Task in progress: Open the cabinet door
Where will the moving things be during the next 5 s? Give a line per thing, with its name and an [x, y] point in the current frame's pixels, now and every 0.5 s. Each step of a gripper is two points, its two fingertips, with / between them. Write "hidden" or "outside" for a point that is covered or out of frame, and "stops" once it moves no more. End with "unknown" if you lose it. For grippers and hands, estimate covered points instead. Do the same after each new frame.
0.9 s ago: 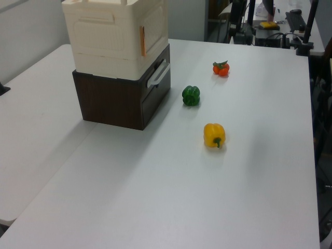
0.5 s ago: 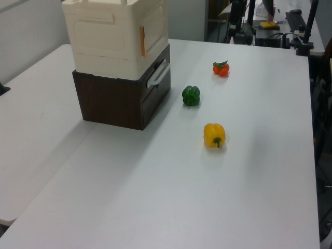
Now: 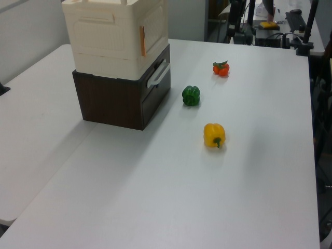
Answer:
cream cabinet door with orange handle: [153, 29] [153, 29] [153, 29] [153, 29] [153, 29] [152, 29] [154, 29] [163, 30] [174, 29] [186, 26] [195, 23]
black robot gripper: [229, 36]/[231, 30] [195, 35]/[198, 30] [165, 35]/[169, 29] [145, 35]/[150, 29] [138, 36]/[144, 30] [139, 35]/[141, 31] [145, 35]/[147, 32] [165, 35]/[166, 32] [188, 34]/[189, 31] [210, 32]/[211, 29] [233, 24]/[233, 20]

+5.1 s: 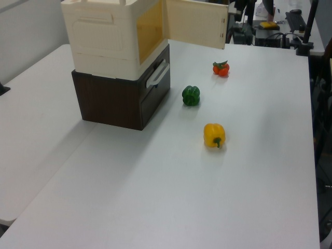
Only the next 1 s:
black robot gripper: [238, 21]/[238, 17] [249, 15]/[249, 10] [234, 28]/[236, 23]

